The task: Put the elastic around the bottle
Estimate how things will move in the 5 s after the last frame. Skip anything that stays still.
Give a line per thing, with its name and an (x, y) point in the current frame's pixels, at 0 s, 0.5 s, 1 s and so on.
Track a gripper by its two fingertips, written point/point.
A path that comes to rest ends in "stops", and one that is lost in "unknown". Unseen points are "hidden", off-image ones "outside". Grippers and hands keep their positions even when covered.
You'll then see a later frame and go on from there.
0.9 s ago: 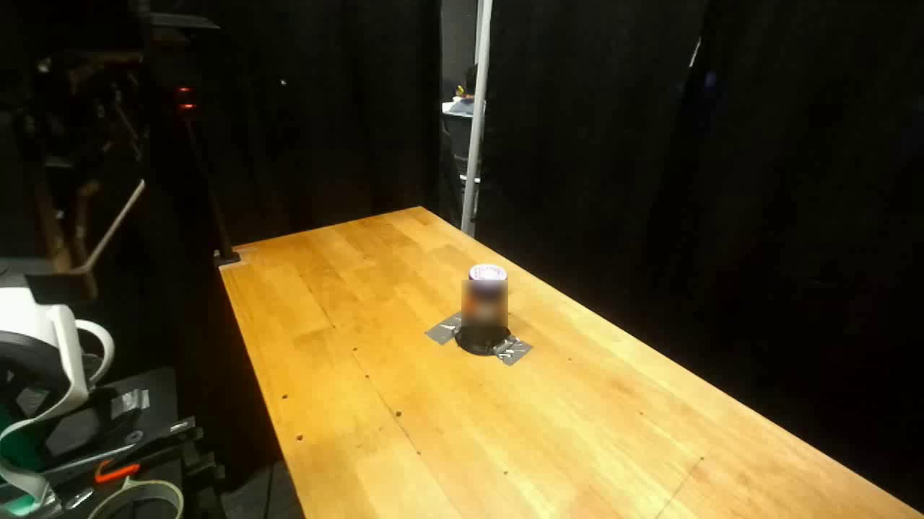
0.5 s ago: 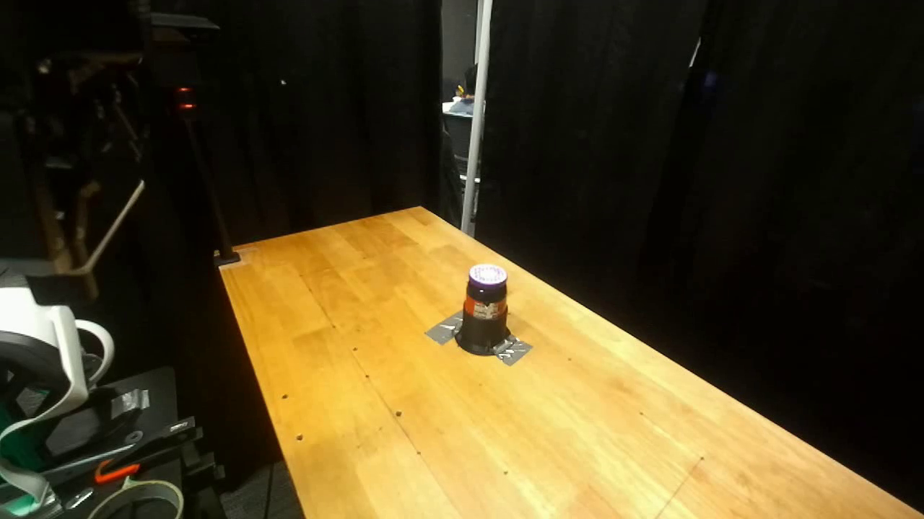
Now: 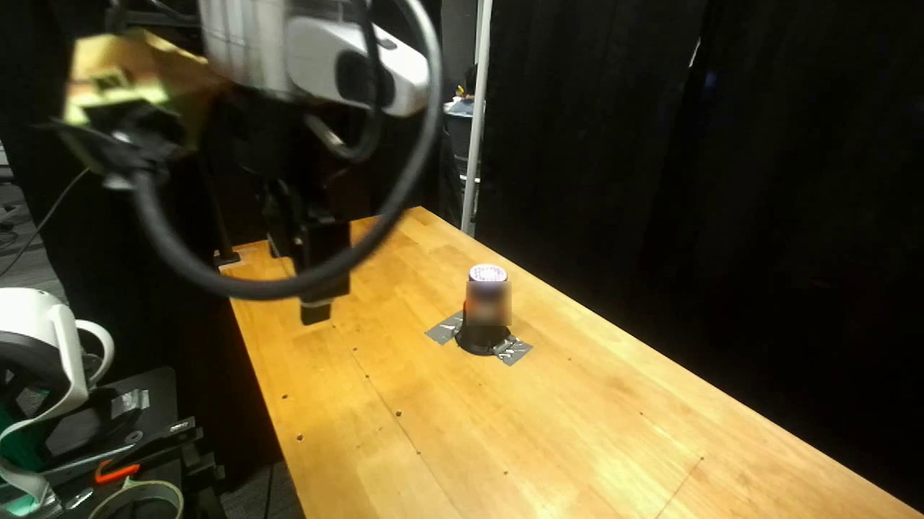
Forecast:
thin elastic band: (296, 270) (402, 277) (471, 262) (490, 264) (496, 269) (498, 275) (494, 281) (474, 297) (467, 301) (466, 301) (460, 306)
gripper: (313, 320)/(283, 259) (424, 309)/(379, 273) (491, 286)/(448, 261) (515, 285)/(473, 262) (523, 286)/(481, 265) (518, 298)/(478, 276) (516, 302)/(476, 281) (490, 319)/(451, 298) (473, 332)/(443, 315) (446, 329)/(439, 326) (431, 336)/(424, 333)

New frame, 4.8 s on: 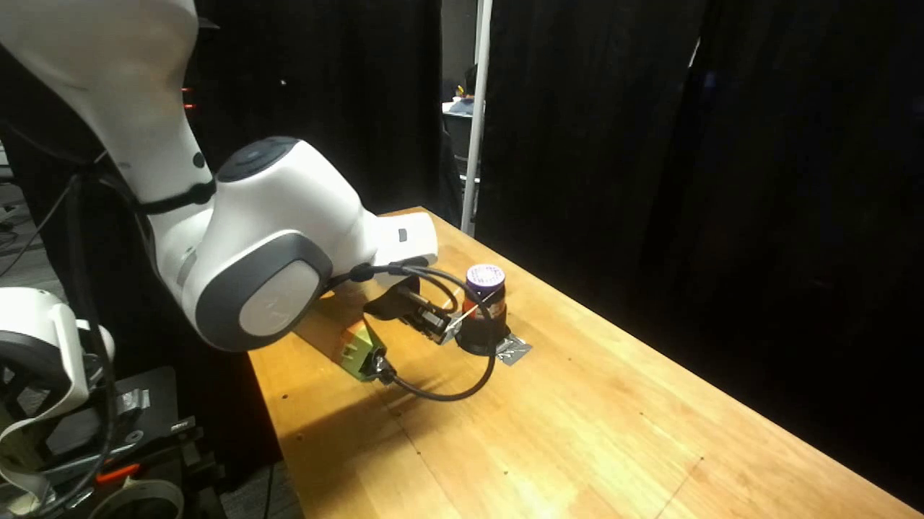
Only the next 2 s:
thin elastic band: (462, 306) (458, 307) (472, 302) (487, 297) (487, 297)
gripper: (439, 336)/(431, 333) (431, 329)/(426, 326) (467, 280)/(461, 278) (472, 266)/(464, 263) (472, 332)/(437, 319)

